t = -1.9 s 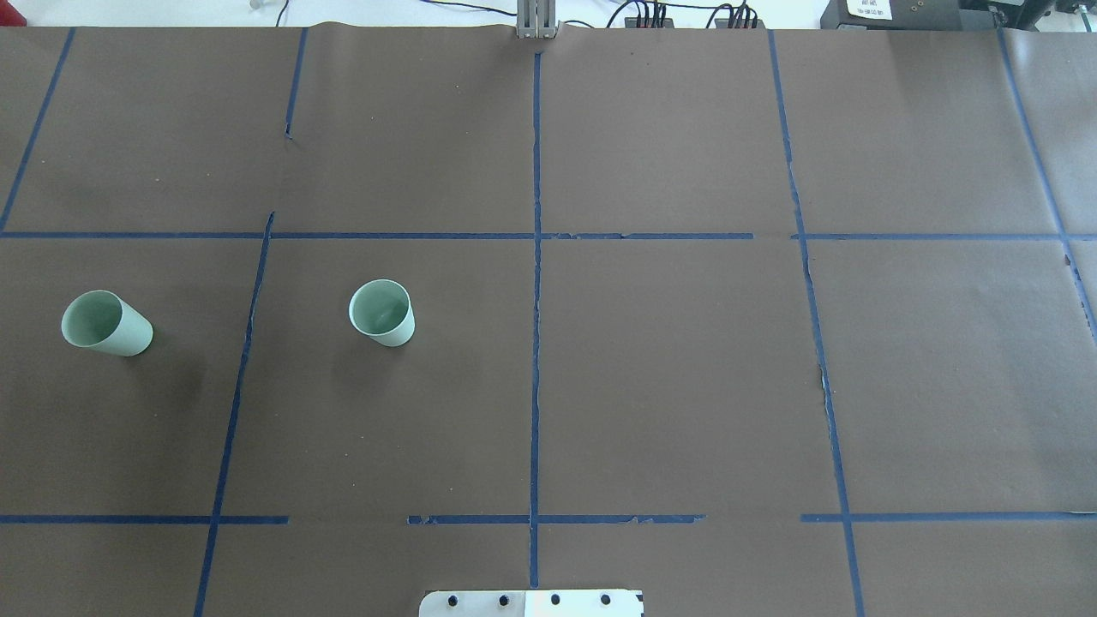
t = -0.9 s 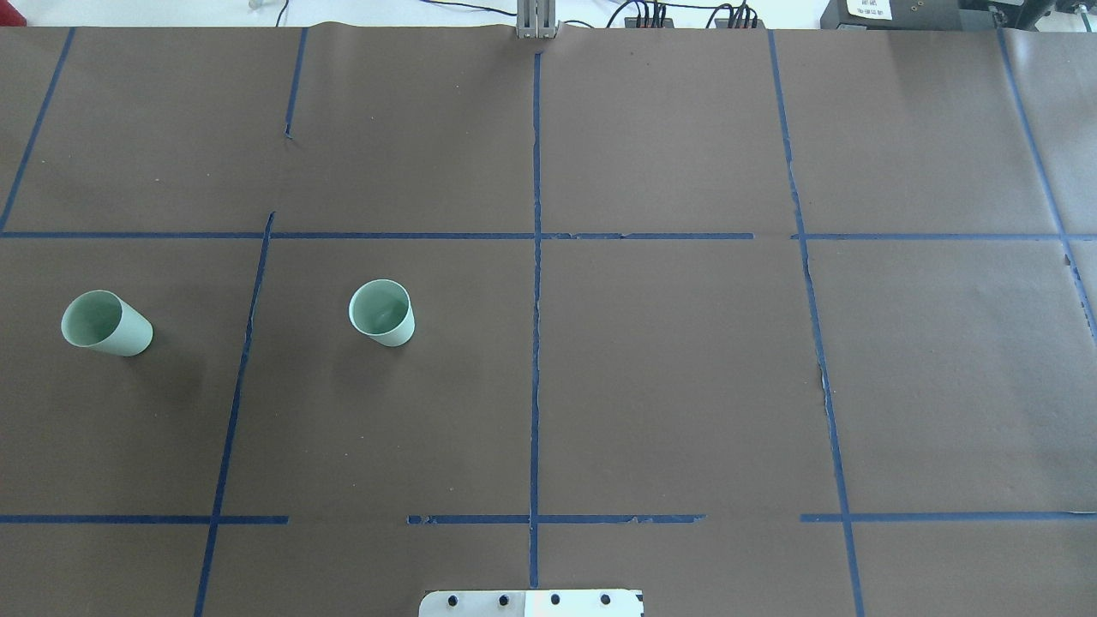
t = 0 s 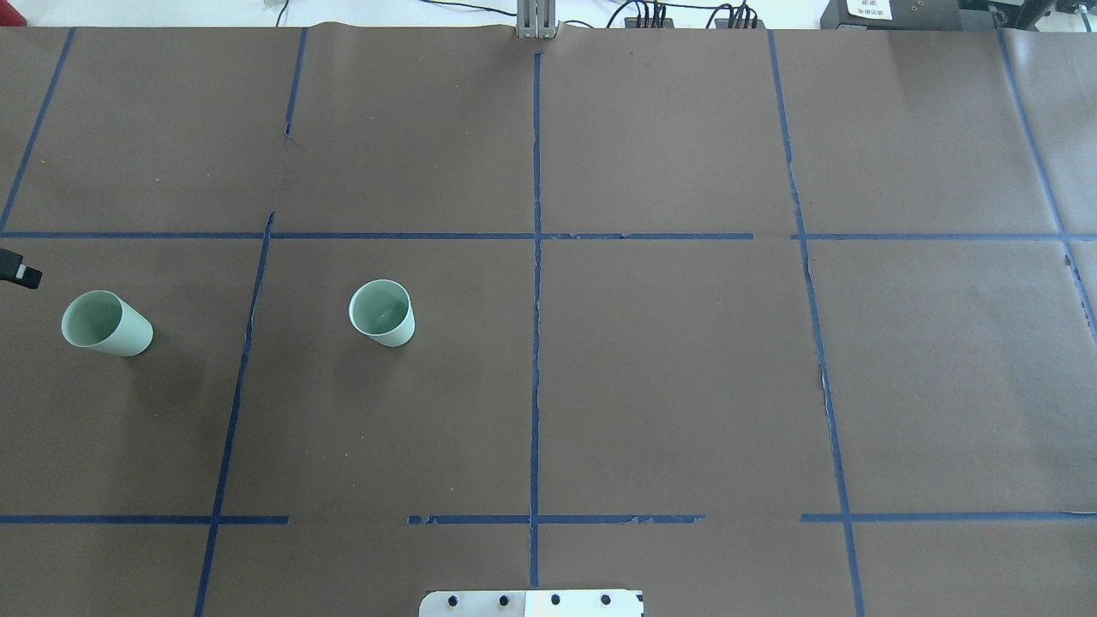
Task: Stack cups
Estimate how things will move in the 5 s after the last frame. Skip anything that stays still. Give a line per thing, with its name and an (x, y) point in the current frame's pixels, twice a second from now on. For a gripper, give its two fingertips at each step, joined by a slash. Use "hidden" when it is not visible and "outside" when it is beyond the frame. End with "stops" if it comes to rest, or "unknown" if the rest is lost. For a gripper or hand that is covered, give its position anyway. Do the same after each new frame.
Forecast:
pale green cup: (106, 322) (106, 322) (106, 322) (106, 322) (106, 322) (88, 304) (39, 183) (79, 142) (252, 220) (334, 266) (350, 274)
robot's left gripper: outside/(34, 275) (25, 304)/(84, 310) (40, 303)/(98, 309) (53, 315)/(110, 323) (76, 321)/(106, 326) (80, 311)/(81, 311) (8, 197)/(10, 197) (45, 146)/(47, 146) (221, 230)/(224, 229) (305, 276)/(307, 275) (327, 285)/(329, 285)

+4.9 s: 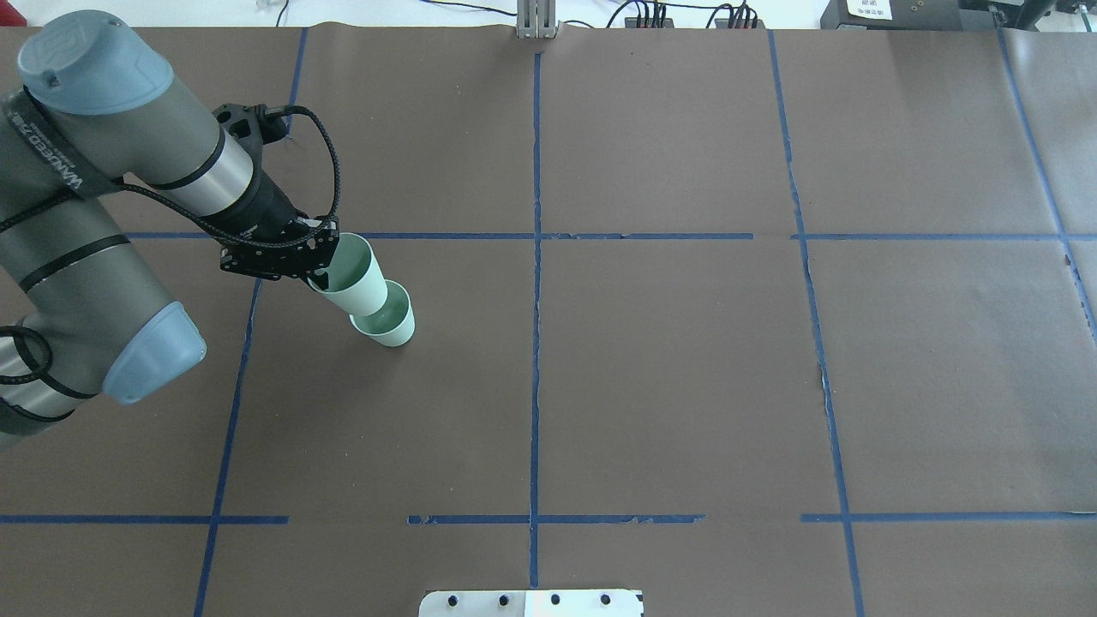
pale green cup: (348, 274) (358, 274) (369, 290) (381, 307) stops
robot's left gripper: (323, 287)/(325, 286) (335, 285)/(337, 285) (340, 290)/(342, 290) (327, 296)/(358, 290) (285, 272)/(353, 259) (146, 163)/(219, 164) outside/(18, 140) outside outside outside outside

